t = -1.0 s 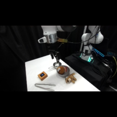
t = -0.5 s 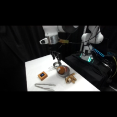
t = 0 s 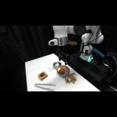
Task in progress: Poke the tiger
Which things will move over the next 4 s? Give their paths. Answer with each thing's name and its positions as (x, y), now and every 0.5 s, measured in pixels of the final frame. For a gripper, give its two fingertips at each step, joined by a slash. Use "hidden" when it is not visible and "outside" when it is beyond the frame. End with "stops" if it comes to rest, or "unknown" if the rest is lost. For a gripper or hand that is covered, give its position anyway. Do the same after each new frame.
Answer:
black robot gripper: (60, 61)/(66, 65) (65, 63)/(69, 67) (69, 67)/(71, 70) (71, 72)/(71, 73) (72, 76)/(72, 77) (72, 78)/(72, 79) (72, 76)/(72, 77) (70, 70)/(73, 72) (69, 65)/(74, 69)

